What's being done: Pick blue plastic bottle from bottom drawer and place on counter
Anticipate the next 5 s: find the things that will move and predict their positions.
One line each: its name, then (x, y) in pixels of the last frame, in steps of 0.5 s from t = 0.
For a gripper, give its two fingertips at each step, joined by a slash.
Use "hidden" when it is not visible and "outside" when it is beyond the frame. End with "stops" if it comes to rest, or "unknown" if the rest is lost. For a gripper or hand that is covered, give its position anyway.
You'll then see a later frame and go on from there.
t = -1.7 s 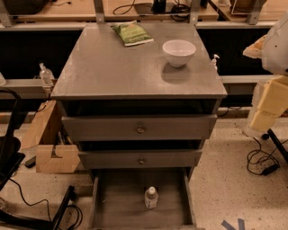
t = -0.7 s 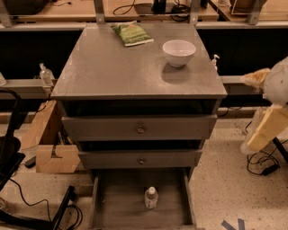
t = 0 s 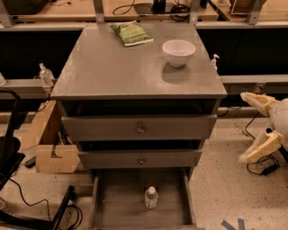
robot gripper: (242, 95)/(240, 159) (238, 98)/(240, 165) (229, 110)/(228, 172) (217, 128)/(214, 184) (207, 147)/(204, 199) (198, 159)/(196, 209) (191, 162)/(189, 209) (177, 168)/(175, 212) (165, 175)/(164, 217) (155, 181)/(155, 222) (142, 188)/(142, 216)

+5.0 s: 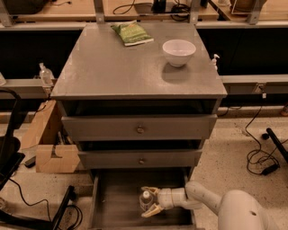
clear plastic bottle with white cap: (147, 201) (143, 200) (144, 198) (147, 197) (154, 188) (160, 177) (162, 169) (164, 164) (167, 147) (174, 126) (180, 106)
robot gripper: (142, 188)/(142, 216) (137, 189)/(137, 208) (137, 188)/(138, 204) (140, 186)/(142, 203) (146, 177)/(149, 194) (150, 165)/(154, 183) (151, 156)/(156, 177) (153, 150)/(157, 170) (159, 132)/(158, 149) (167, 109)/(162, 123) (171, 90)/(167, 100)

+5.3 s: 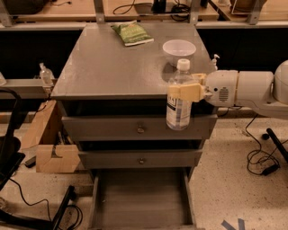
clear plastic bottle with white cap: (180, 96) (161, 64) (138, 26) (117, 21) (109, 24) (108, 28) (108, 34) (107, 42) (105, 44) stops
robot gripper: (171, 81)/(168, 90) (152, 49)/(147, 57) (126, 12)/(122, 17) (105, 6)/(101, 9) (98, 8)/(94, 12) (97, 14)/(92, 17) (97, 23)/(93, 28) (95, 30)/(91, 36) (94, 32)/(90, 38) (93, 32)/(88, 38) (93, 31)/(86, 40)

